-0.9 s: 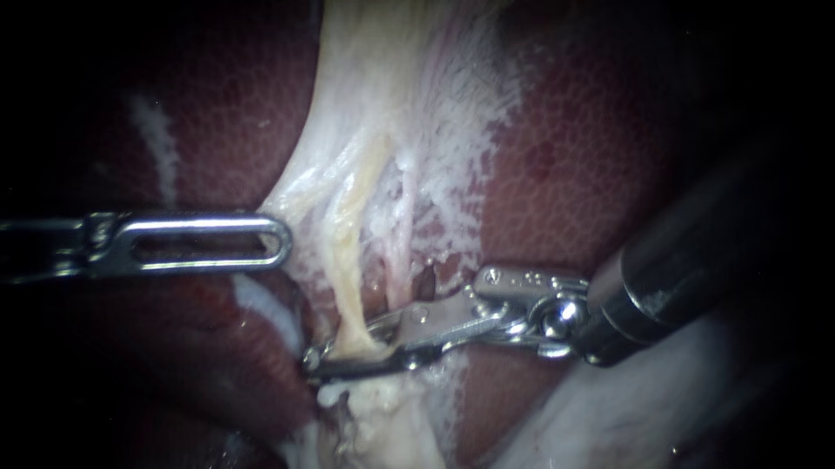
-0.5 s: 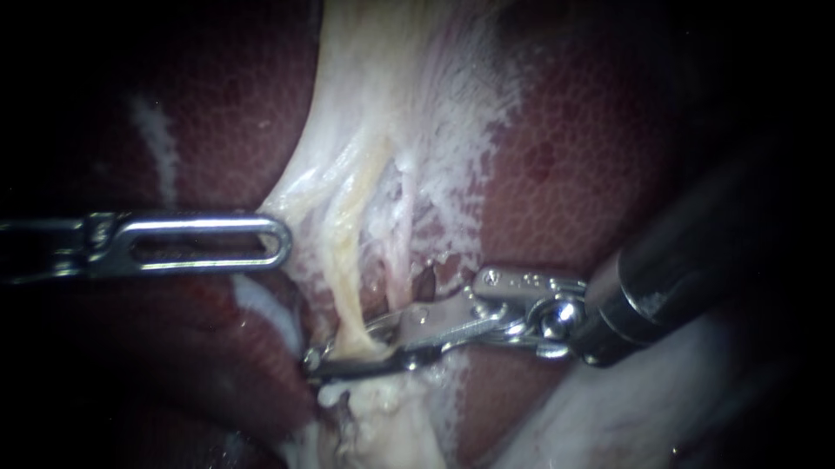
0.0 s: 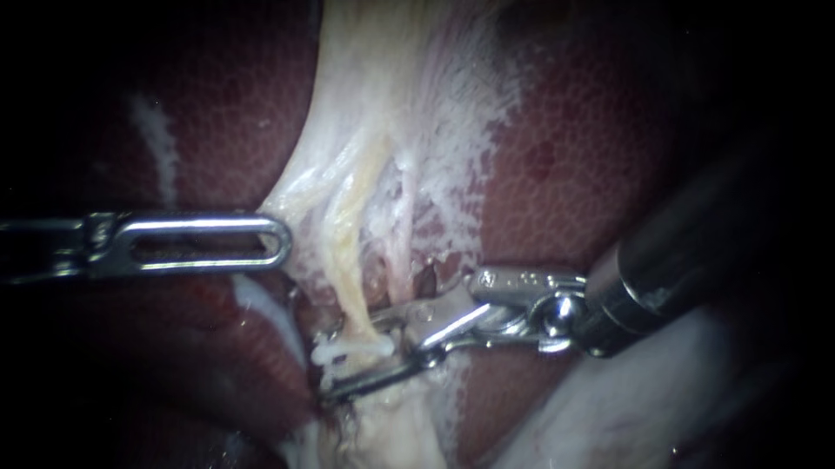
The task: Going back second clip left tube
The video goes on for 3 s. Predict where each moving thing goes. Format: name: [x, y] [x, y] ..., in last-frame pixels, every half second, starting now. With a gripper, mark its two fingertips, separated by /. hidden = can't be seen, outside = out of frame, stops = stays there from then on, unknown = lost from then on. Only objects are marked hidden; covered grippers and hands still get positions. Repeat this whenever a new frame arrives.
white surgical clip: [352, 349] [348, 342] [350, 344] [354, 348] [357, 348] [360, 348] [371, 347]
yellowish tissue tube: [346, 250] [343, 245] [345, 245] [349, 248] [353, 248] [357, 248] [378, 248]
left gripper: [288, 244]/[283, 237] [288, 244]/[283, 237] [288, 244]/[283, 237] [290, 244]/[284, 238] [296, 246]/[290, 240] [301, 248]/[296, 242] [343, 251]/[337, 245]
right gripper: [317, 337]/[325, 397] [318, 311]/[332, 387] [338, 305]/[354, 385] [404, 287]/[419, 372] [452, 253]/[465, 343] [500, 218]/[511, 313] [510, 212]/[521, 308]

